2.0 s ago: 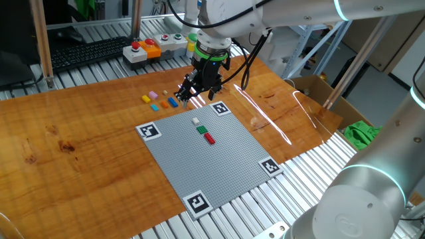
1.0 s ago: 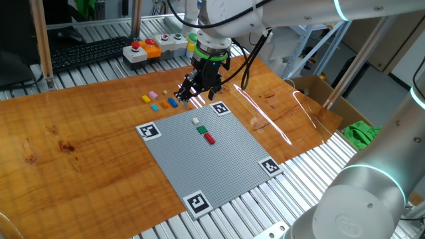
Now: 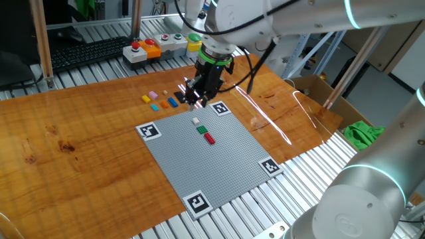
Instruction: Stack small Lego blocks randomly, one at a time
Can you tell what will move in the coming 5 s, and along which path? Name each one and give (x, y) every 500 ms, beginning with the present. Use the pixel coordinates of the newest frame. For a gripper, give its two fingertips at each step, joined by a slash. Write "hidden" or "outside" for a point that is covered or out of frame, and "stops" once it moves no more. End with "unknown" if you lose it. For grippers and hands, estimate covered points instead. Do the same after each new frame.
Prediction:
gripper: (189, 110)/(203, 106) (193, 111)/(196, 110) (190, 111)/(190, 111) (187, 107)/(187, 107) (184, 98)/(184, 98) (176, 95)/(176, 95) (171, 92)/(171, 92) stops

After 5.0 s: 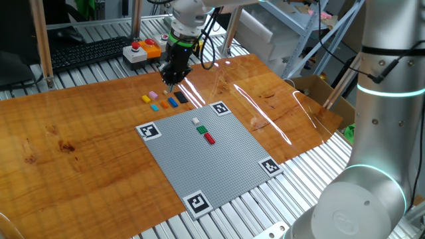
gripper: (168, 92)/(168, 92) (164, 91)/(164, 91) (159, 90)/(159, 90) (153, 90)/(155, 89) (148, 91)/(153, 89) (146, 92)/(150, 91) (144, 94)/(149, 93) stops

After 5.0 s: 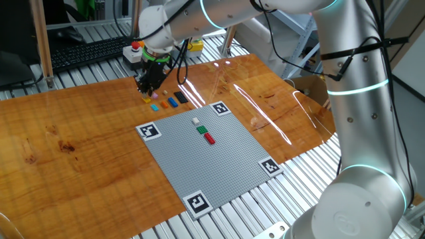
yellow Lego brick: (146, 99) (146, 99) (146, 99) (147, 99) (149, 98) (154, 98) (164, 99) (171, 102) stops
gripper: (144, 98)/(148, 96) (144, 97)/(148, 96) (144, 98)/(148, 97) (143, 100)/(147, 98) (144, 99)/(147, 98) (152, 96)/(155, 95) (161, 98)/(164, 97) (167, 101)/(170, 100) stops

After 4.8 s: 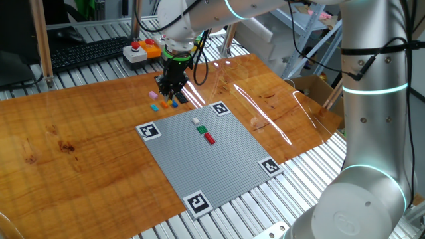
yellow Lego brick: (169, 102) (170, 102) (170, 102) (185, 108) (198, 116) (206, 123) (207, 125) (208, 126) (210, 127) (212, 128) (214, 131)
gripper: (166, 101)/(169, 100) (167, 101)/(170, 100) (167, 101)/(170, 100) (181, 107)/(185, 106) (198, 117)/(201, 116) (205, 125)/(208, 124) (205, 125)/(208, 124) (205, 125)/(208, 124) (205, 125)/(208, 124) (206, 126)/(209, 125) (211, 130)/(214, 129)

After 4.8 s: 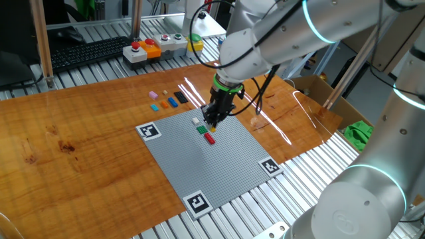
yellow Lego brick: (212, 129) (217, 134) (220, 139) (221, 143) (221, 146) (221, 148) (220, 150) stops
gripper: (210, 129)/(213, 128) (215, 133)/(218, 132) (218, 139)/(221, 138) (219, 143)/(222, 142) (219, 145)/(222, 145) (219, 147)/(222, 146) (219, 148)/(222, 147) stops

